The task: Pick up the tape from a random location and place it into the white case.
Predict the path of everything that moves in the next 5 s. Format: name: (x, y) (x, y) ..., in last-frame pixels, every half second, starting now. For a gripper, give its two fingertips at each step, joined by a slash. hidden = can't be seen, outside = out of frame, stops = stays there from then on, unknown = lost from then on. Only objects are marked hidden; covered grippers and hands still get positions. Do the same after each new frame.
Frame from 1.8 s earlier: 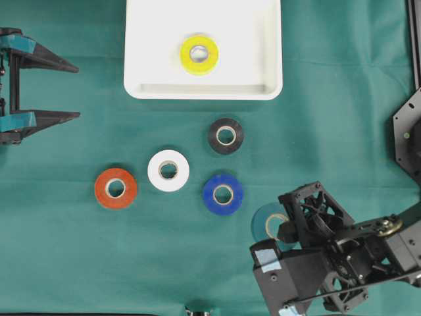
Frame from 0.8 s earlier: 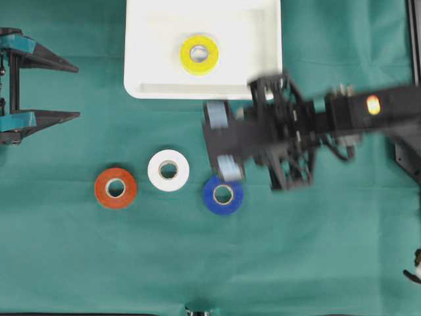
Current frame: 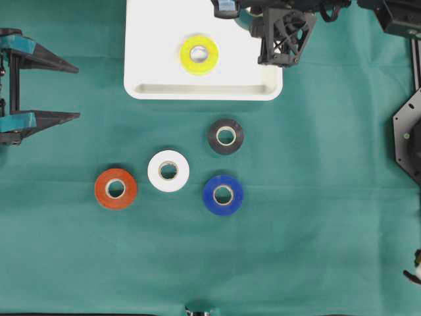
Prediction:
teal tape roll: (257, 11) (255, 11) (241, 33) (241, 40) (242, 44) stops
robot's right gripper: (248, 28)/(252, 11) (246, 28)/(250, 11) (235, 50)/(237, 34) (234, 59)/(237, 44) (237, 58)/(240, 44) (237, 64)/(242, 34) (235, 66)/(243, 27) (244, 43)/outside (259, 28)/outside (246, 82)/(254, 31) (248, 177)/(245, 124)

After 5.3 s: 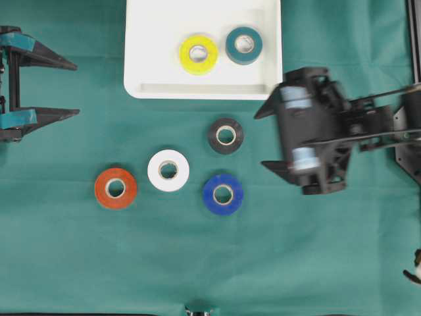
robot's left gripper: (78, 66)/(79, 118) (77, 67)/(78, 119) (76, 69)/(77, 120) (77, 72)/(77, 124) (78, 116)/(66, 168) (76, 134)/(58, 186) (82, 136)/(64, 188) (121, 147)/(104, 199) (173, 163)/(157, 216) (177, 164)/(161, 217) (176, 166)/(162, 216)
robot's right gripper: (261, 168)/(257, 116) (328, 125)/(330, 73) (335, 122)/(337, 77) stops

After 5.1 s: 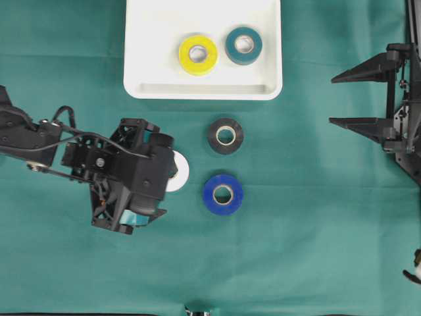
robot's left gripper: (175, 166)/(161, 216) (174, 165)/(159, 216) (174, 165)/(159, 216) (174, 165)/(159, 216) (168, 165)/(154, 213) (169, 170)/(157, 214) (172, 167)/(161, 209) (173, 169)/(162, 210) (168, 182)/(166, 193) stops

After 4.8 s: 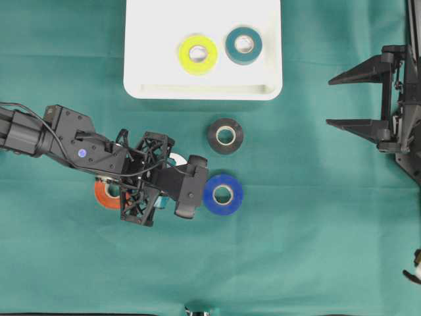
white tape roll: (170, 172) (169, 170) (169, 165) (166, 162) (161, 159) (161, 159) (162, 154) (162, 102) (163, 41) (159, 21) (159, 22)
robot's left gripper: (169, 182)/(165, 192) (170, 182)/(166, 193) (171, 178)/(167, 191) (161, 171)/(157, 185) (158, 169)/(153, 184) (158, 170)/(154, 184) (158, 170)/(154, 185) (167, 117)/(165, 132) (170, 44)/(171, 58) (170, 31)/(171, 45) (170, 32)/(171, 46)

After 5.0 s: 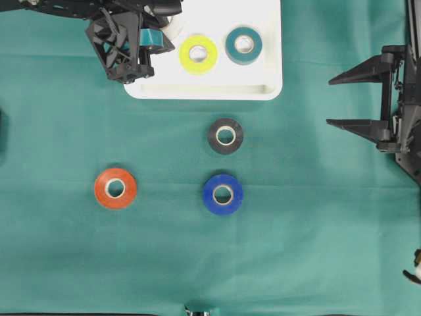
white tape roll: (159, 22) (160, 38) (160, 51) (158, 54) stops
robot's left gripper: (170, 32)/(171, 46) (168, 46)/(169, 59) (173, 62)/(174, 73) (165, 59)/(167, 69) (163, 59)/(166, 72) (162, 44)/(170, 85) (160, 36)/(169, 79) (156, 14)/(165, 64) (156, 15)/(164, 66) (170, 72)/(166, 126) (170, 85)/(164, 139)

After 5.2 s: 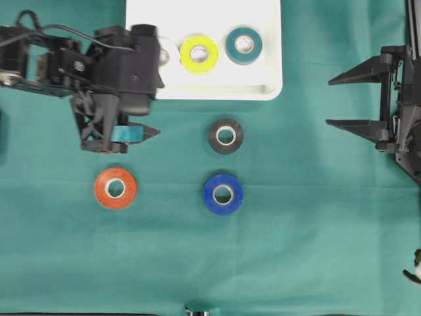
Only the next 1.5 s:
robot's left gripper: (162, 83)/(156, 138) (138, 78)/(132, 136) (118, 83)/(113, 138) (111, 85)/(106, 140)

